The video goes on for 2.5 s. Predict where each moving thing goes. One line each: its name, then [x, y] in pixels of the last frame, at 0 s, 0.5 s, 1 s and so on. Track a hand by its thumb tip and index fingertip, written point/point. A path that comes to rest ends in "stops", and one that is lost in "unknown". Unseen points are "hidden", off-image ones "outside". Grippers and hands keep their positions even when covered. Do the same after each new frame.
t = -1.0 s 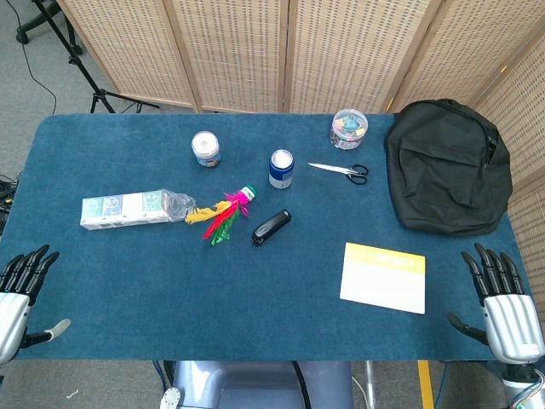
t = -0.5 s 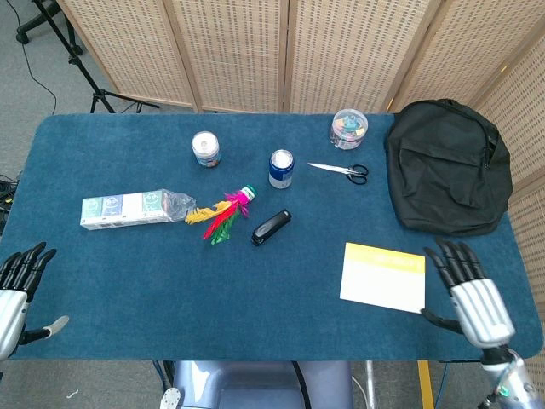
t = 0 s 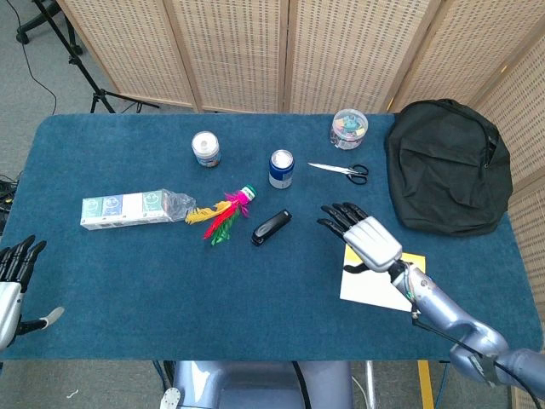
black stapler: [272, 228] [272, 228] [271, 226] [274, 218] [332, 231] [377, 264]
left robot hand: [63, 308]/[45, 242] [59, 300]/[39, 234] [57, 297]/[36, 231] [58, 299]/[38, 233] [65, 304]/[50, 238] [72, 310]/[61, 243]
right robot hand: [344, 268]/[318, 221] [305, 247]/[282, 211] [284, 234]/[268, 210] [287, 225]/[274, 208] [347, 238]/[333, 221] [393, 271]/[381, 253]

